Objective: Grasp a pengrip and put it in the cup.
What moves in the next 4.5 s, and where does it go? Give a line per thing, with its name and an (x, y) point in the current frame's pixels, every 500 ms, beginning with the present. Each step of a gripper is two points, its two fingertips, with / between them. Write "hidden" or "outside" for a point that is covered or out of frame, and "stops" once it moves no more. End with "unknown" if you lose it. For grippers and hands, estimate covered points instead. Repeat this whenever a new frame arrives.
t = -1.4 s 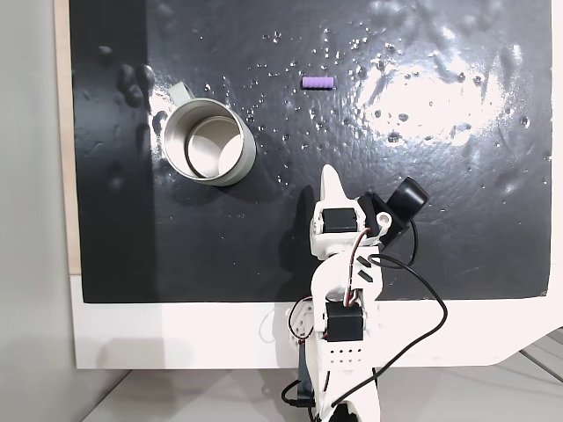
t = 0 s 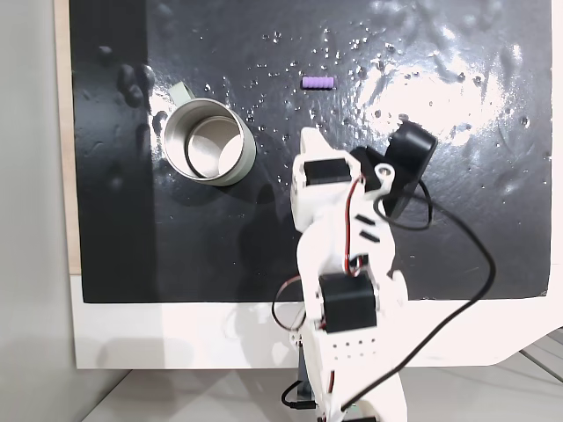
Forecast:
gripper: (308, 130)/(308, 130) (329, 100)/(333, 86) (332, 95)/(340, 59) (328, 96)/(333, 63) (325, 100)/(326, 70) (322, 100)/(322, 98) (336, 79)/(336, 77) (281, 80)/(281, 79) (199, 126)/(198, 125) (205, 145)/(164, 103)

